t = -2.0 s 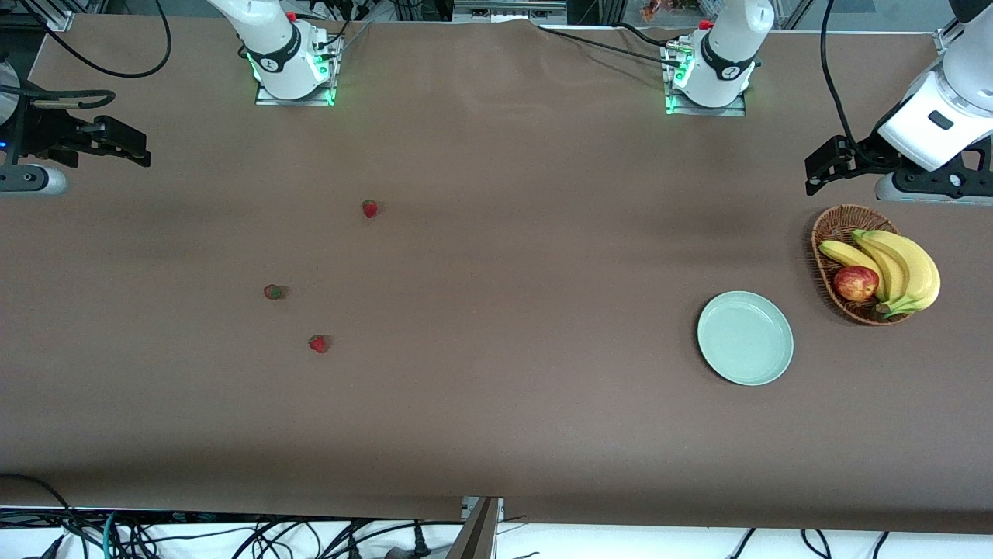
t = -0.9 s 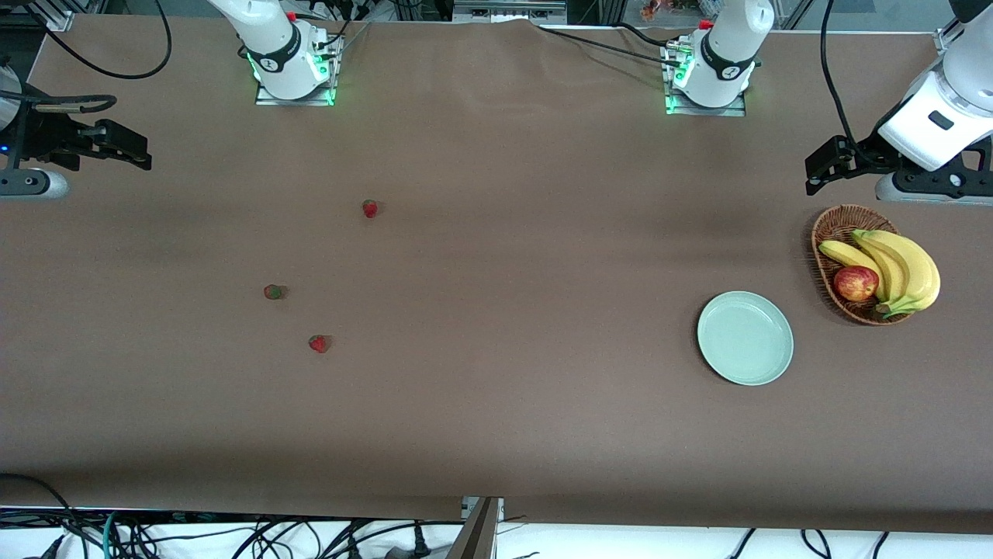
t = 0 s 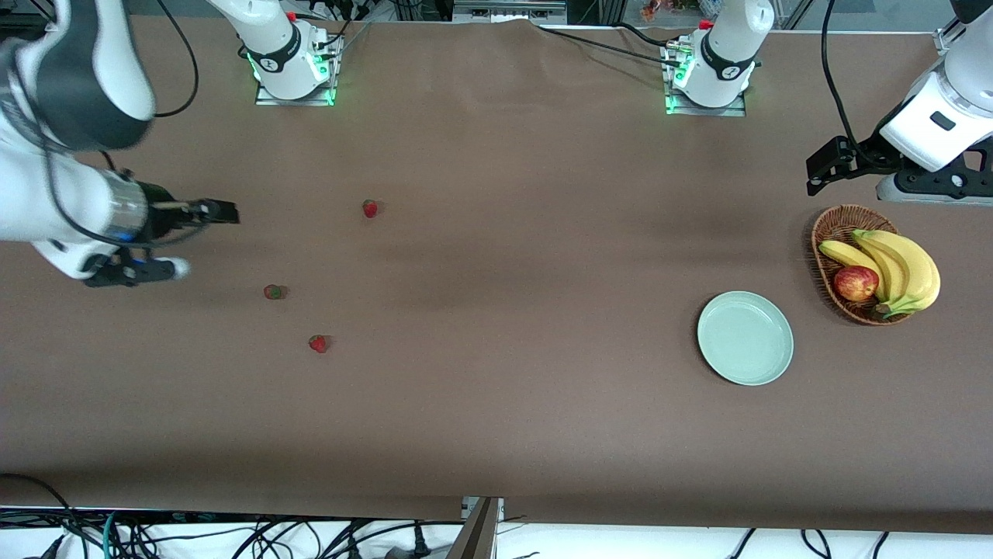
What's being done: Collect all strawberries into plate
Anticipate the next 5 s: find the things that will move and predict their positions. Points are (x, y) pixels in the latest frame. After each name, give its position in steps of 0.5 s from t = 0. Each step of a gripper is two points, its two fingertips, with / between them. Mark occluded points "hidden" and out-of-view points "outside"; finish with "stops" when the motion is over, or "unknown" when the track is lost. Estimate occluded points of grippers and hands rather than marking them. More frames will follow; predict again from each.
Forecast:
red strawberry: (369, 208) (369, 208) hidden hidden hidden hidden (403, 255) (500, 265) (569, 264) (587, 275) (619, 316)
robot's right gripper: (184, 223)/(236, 218) (276, 231)/(322, 226) (337, 215)/(378, 213) (345, 208)/(384, 207) (346, 206)/(382, 205) (361, 205)/(373, 205) (387, 244)/(400, 244) (493, 258)/(507, 259) (568, 264)/(581, 262) (583, 276)/(597, 273) (548, 288)/(588, 284)

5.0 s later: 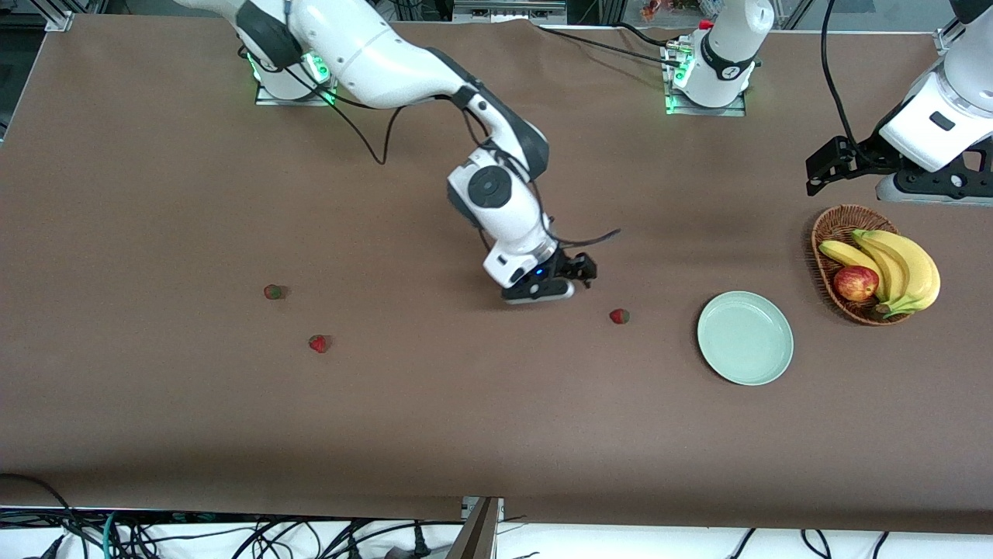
red strawberry: (619, 317) (599, 332) (597, 334) hidden hidden hidden hidden hidden hidden hidden hidden
red strawberry: (318, 343) (318, 343) hidden hidden hidden (318, 343) (348, 339) (429, 315) (532, 289) (601, 288) (646, 306)
robot's left gripper: (811, 191)/(874, 194) (773, 196)/(830, 203) (654, 250)/(701, 262) (592, 296)/(634, 311) (567, 312)/(605, 331) (578, 323)/(612, 344) (591, 333)/(603, 340) (666, 323)/(680, 331) (749, 314)/(762, 323) (752, 324)/(765, 334) (749, 325)/(766, 337)
robot's right gripper: (547, 289)/(587, 284) (434, 313)/(479, 312) (313, 336)/(357, 333) (287, 342)/(328, 335) (298, 339)/(330, 333) (309, 338)/(321, 335) (339, 333)/(351, 330) (405, 313)/(417, 311) (533, 286)/(545, 286) (594, 275)/(606, 274) (566, 294)/(600, 293)

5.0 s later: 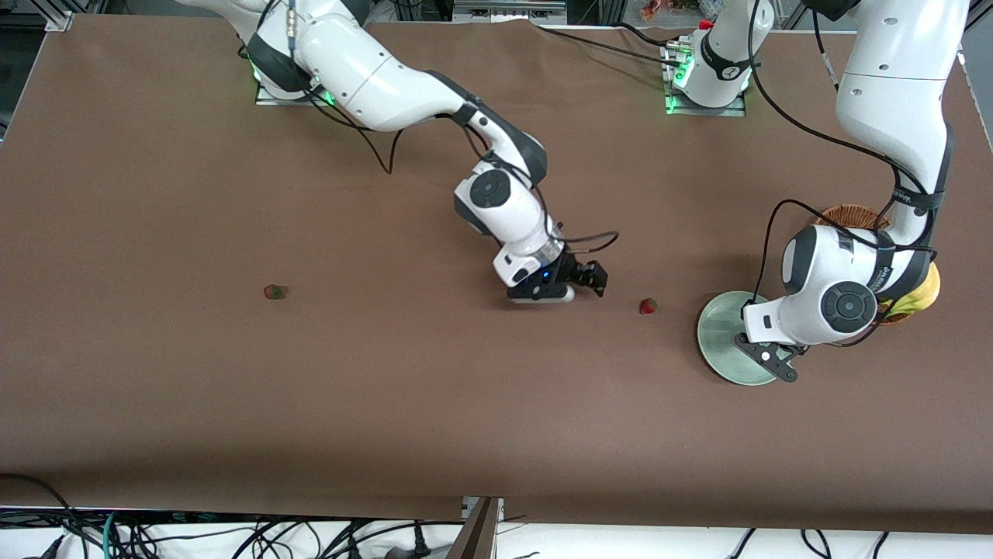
red strawberry: (647, 306) (684, 303) hidden hidden hidden (693, 306) (695, 307) (694, 307) (694, 307) hidden hidden
robot's left gripper: (749, 325)/(766, 337) (728, 312)/(764, 342) (671, 292)/(711, 315) (654, 286)/(698, 290) (664, 290)/(705, 287) (678, 295)/(719, 289) (680, 304)/(710, 294) (677, 303)/(696, 297) (680, 304)/(692, 300) (678, 295)/(691, 290) (709, 320)/(723, 318)
robot's right gripper: (564, 295)/(599, 294) (433, 317)/(477, 315) (304, 311)/(348, 305) (252, 301)/(296, 292) (232, 287)/(273, 279) (239, 288)/(279, 280) (244, 290)/(282, 283) (253, 291)/(278, 286) (259, 292)/(274, 289) (289, 299)/(304, 296) (406, 293)/(421, 294)

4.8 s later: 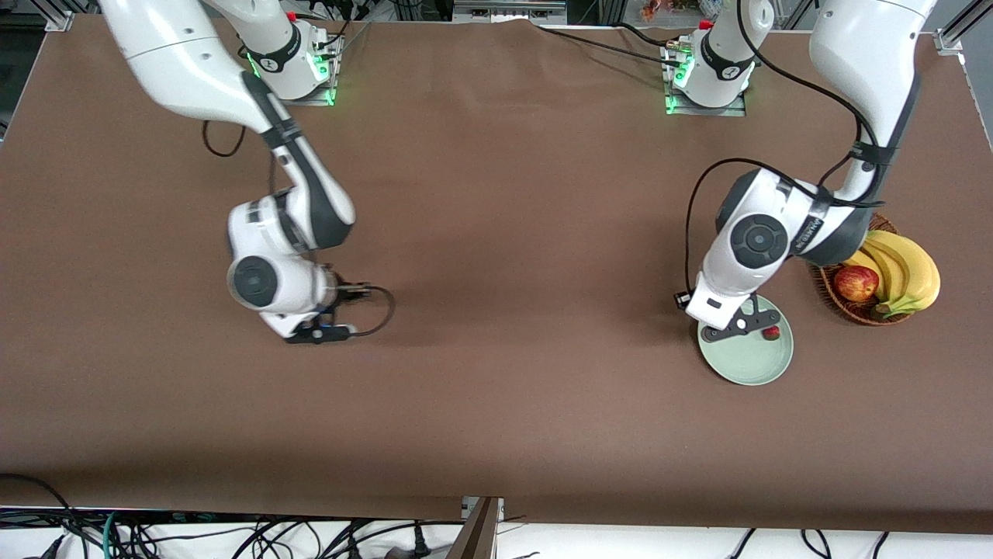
strawberry with green leaves: hidden (482, 292) (549, 292) (585, 326) (591, 323) hidden hidden hidden hidden hidden hidden
robot's left gripper: (694, 305)/(708, 301) (727, 338)/(742, 339) (729, 345)/(749, 349) (721, 339)/(766, 348) (634, 302)/(679, 313) (560, 305)/(600, 321) (565, 314)/(601, 334) (576, 320)/(595, 330) (610, 334)/(626, 341) (692, 320)/(709, 328) (730, 322)/(748, 333)
robot's right gripper: (343, 295)/(358, 295) (478, 289)/(493, 292) (548, 292)/(563, 294) (534, 293)/(573, 298) (439, 305)/(484, 307) (319, 298)/(367, 294) (194, 262)/(248, 258) (134, 194)/(196, 191) (74, 146)/(144, 147) stops

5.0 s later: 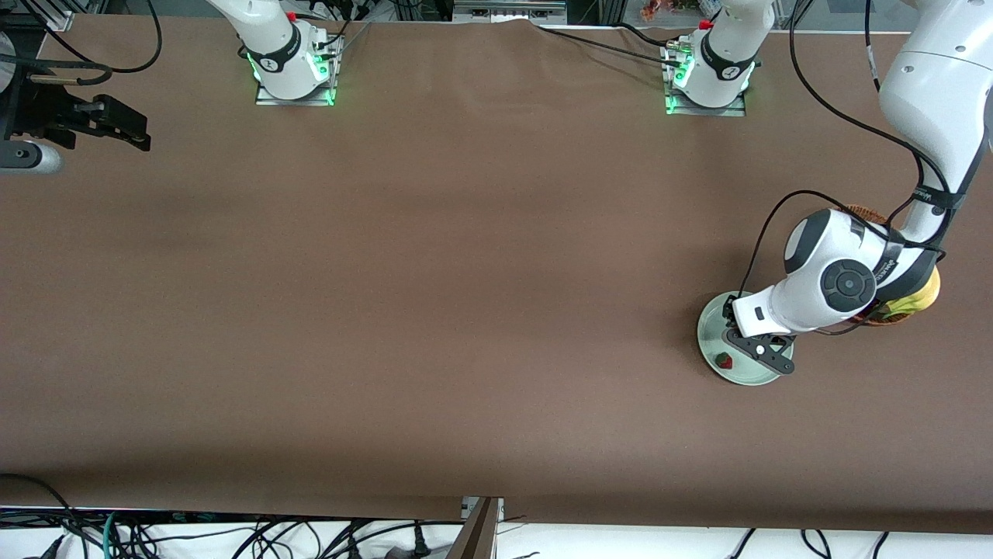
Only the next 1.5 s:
robot's left gripper: (730, 322)/(747, 333) (728, 317)/(769, 340) (806, 257)/(864, 279) (813, 233)/(875, 245)

